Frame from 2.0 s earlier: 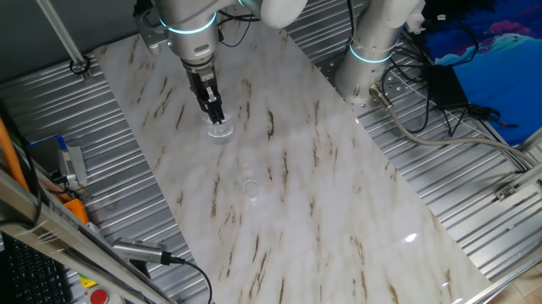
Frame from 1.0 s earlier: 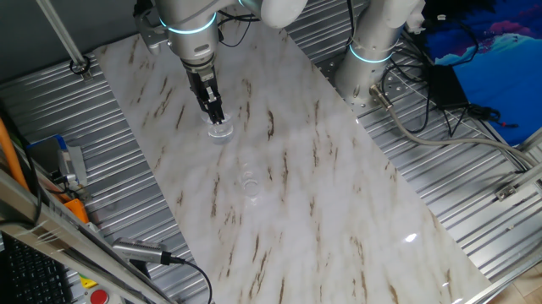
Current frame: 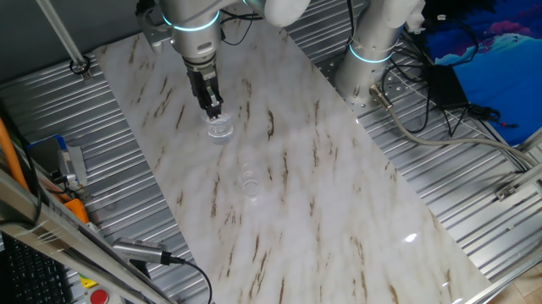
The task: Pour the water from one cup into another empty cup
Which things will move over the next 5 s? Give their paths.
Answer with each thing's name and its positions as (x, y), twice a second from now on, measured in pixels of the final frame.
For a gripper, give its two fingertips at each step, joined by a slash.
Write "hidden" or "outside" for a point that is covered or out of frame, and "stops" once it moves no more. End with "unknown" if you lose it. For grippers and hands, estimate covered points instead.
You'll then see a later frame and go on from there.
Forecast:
gripper: (213, 119)/(206, 106) (210, 113)/(210, 112) (210, 113)/(210, 113) (210, 113)/(210, 113) (210, 113)/(210, 113) (210, 113)/(210, 113) (210, 113)/(210, 113) (209, 107)/(209, 107) (208, 98)/(208, 98) (205, 92)/(205, 92) (207, 94)/(204, 92)

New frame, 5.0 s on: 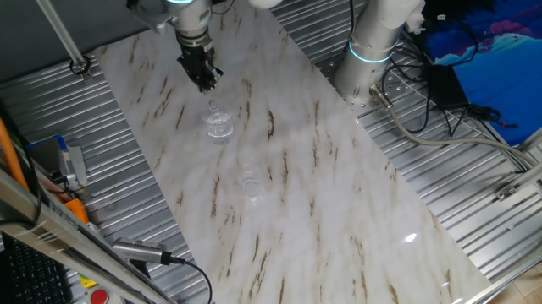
gripper: (207, 94)/(204, 92) (212, 100)/(199, 93) (220, 105)/(191, 93) (221, 103)/(192, 97) (226, 98)/(188, 100) (226, 95)/(191, 104) (227, 99)/(192, 111) (228, 100)/(193, 110) stops

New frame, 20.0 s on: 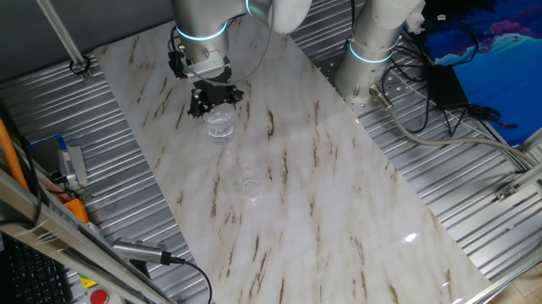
clear plastic cup with water: (218, 121) (221, 118) (220, 118) (220, 117) (218, 121) (217, 128) (220, 131) (225, 130) (227, 130) (230, 133) (235, 140)
gripper: (234, 109)/(203, 121) (236, 105)/(205, 117) (234, 106)/(203, 117) (234, 106)/(202, 117) (233, 112)/(200, 123) (233, 118)/(199, 130) (237, 120)/(203, 132) (243, 121)/(210, 134) (245, 122)/(212, 135) (246, 126)/(213, 139) (247, 130)/(215, 142)

